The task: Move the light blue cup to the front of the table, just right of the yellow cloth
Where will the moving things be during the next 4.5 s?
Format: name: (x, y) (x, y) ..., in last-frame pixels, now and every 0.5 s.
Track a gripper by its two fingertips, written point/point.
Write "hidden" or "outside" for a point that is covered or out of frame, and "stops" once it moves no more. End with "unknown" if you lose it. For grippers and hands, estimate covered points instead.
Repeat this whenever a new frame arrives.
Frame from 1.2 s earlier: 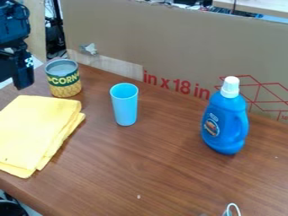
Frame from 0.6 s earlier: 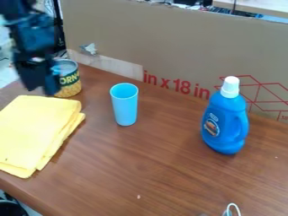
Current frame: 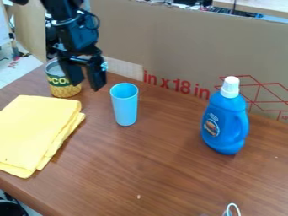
light blue cup: (124, 104) (124, 104) (124, 104) (123, 105) (121, 103) (113, 101) (94, 126) (90, 152) (87, 162) (88, 167)
black robot gripper: (76, 84)/(99, 89) (92, 82)/(116, 87) (96, 87)/(119, 93) (101, 94)/(118, 99) (105, 97)/(114, 99) (97, 93)/(106, 96) (77, 115)/(87, 119) (75, 138)/(84, 144) (72, 146)/(81, 154) (70, 137)/(84, 147)

